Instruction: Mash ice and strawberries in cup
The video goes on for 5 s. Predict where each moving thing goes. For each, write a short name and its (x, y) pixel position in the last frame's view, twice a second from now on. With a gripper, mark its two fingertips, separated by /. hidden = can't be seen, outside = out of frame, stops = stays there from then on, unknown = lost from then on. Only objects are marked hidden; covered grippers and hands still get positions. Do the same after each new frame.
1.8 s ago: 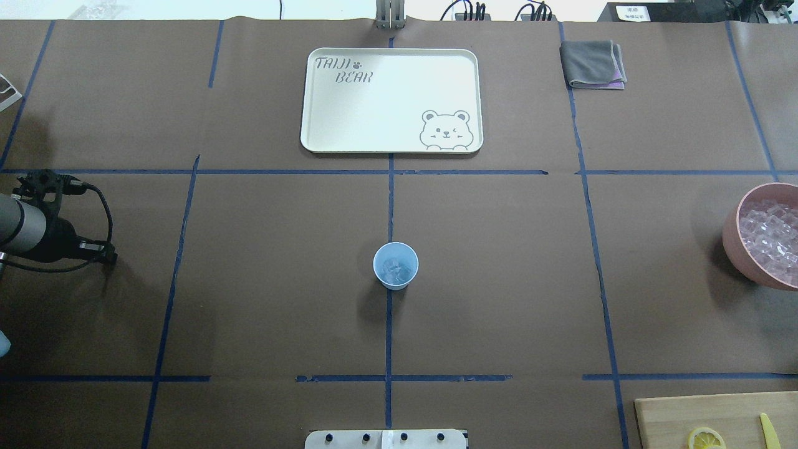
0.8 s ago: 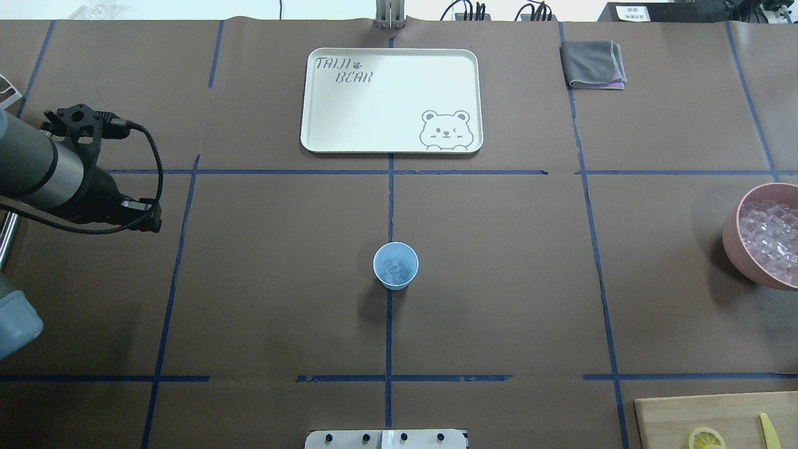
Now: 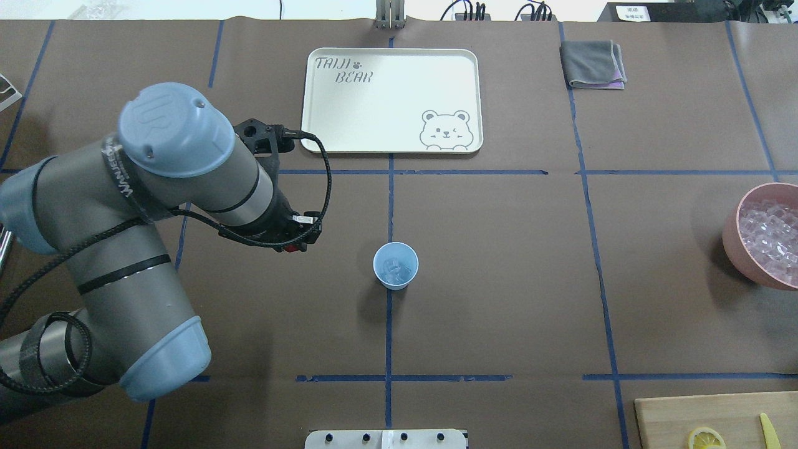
red strawberry: (292, 244) (351, 251) hidden hidden (397, 276) stops
robot's left gripper: (292, 250)/(312, 249) (344, 255)/(364, 253) (374, 260)/(393, 257) (384, 266)/(404, 264) (379, 266)/(411, 261) (364, 264)/(418, 257) (286, 239)/(340, 239) (126, 180)/(178, 193) outside outside outside

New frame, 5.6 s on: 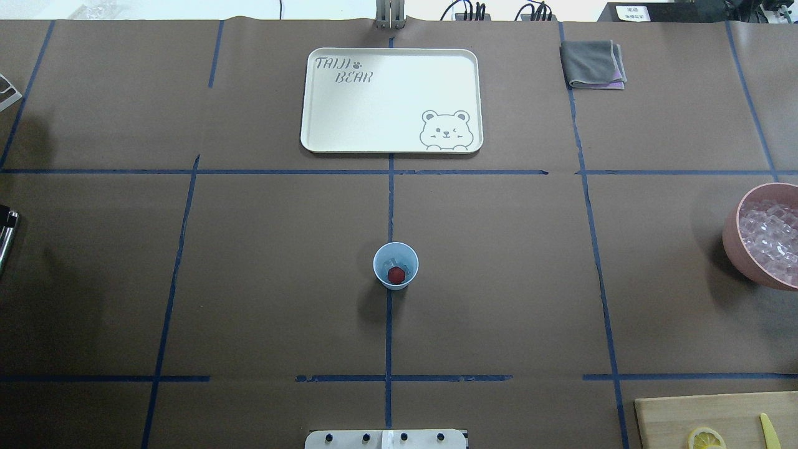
steel muddler with black tip: (1, 252) (3, 253) (4, 255) (7, 253) (40, 218) (85, 172) (170, 134) (282, 117) (350, 150) (379, 201) (383, 221)
robot's left gripper: outside/(11, 223) outside/(26, 234) outside/(28, 239) (12, 235)/(25, 235) (44, 196)/(57, 198) (113, 126)/(124, 132) (191, 77)/(200, 87) (315, 88)/(322, 104) (384, 144)/(391, 161) (383, 177)/(390, 194) (389, 199)/(396, 215)

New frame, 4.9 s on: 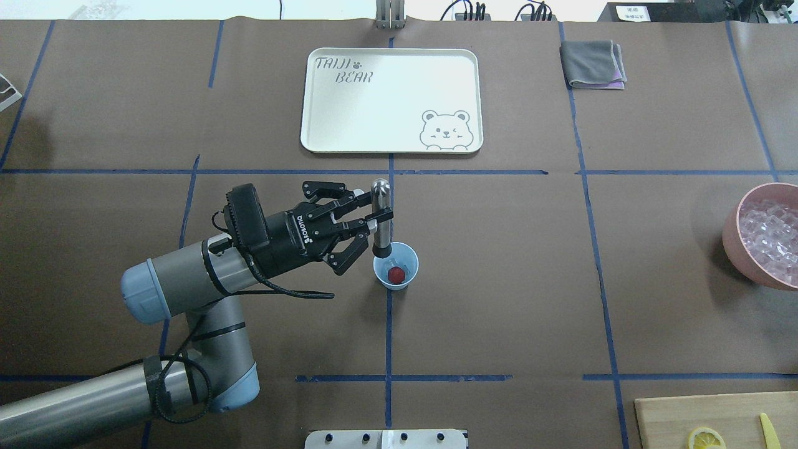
steel muddler with black tip: (382, 218) (388, 229) (395, 241) (396, 243) (399, 240) (400, 226) (391, 212) (370, 198) (338, 189) (280, 182) hidden
robot's left gripper: (386, 193)/(394, 209) (401, 211)/(409, 227) (402, 218)/(410, 233) (401, 222)/(409, 238) (404, 217)/(412, 232) (404, 199)/(413, 216) (398, 185)/(407, 201) (386, 169)/(397, 184) (356, 160)/(366, 174) (297, 151)/(308, 165) (178, 122)/(192, 133)

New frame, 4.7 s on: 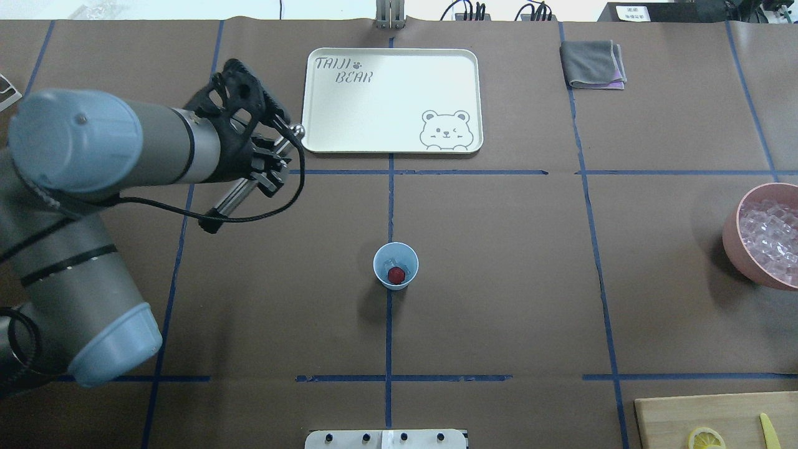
steel muddler with black tip: (252, 178) hidden hidden hidden hidden hidden (0, 204) (1, 242) stops
robot's left gripper: (246, 139)/(258, 152) (114, 115)/(130, 124) outside/(0, 134) outside outside outside outside/(8, 221) (3, 226)/(17, 228) (3, 228)/(17, 229) outside/(21, 231) outside/(30, 227)

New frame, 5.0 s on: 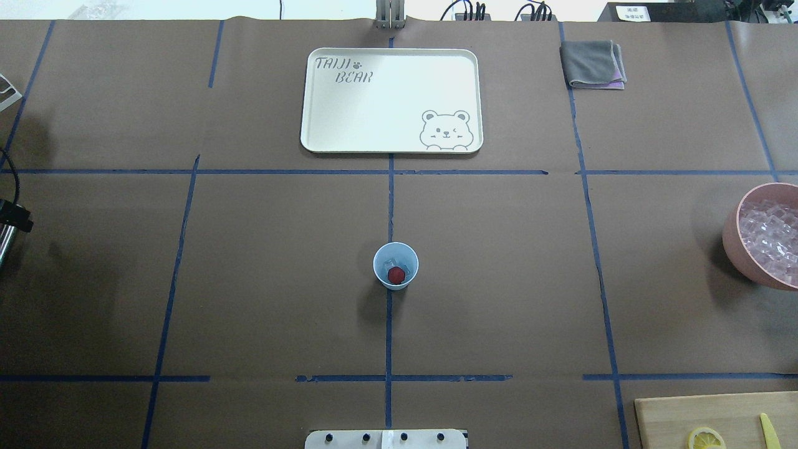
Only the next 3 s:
robot's left gripper: outside/(30, 227) outside outside outside outside outside outside

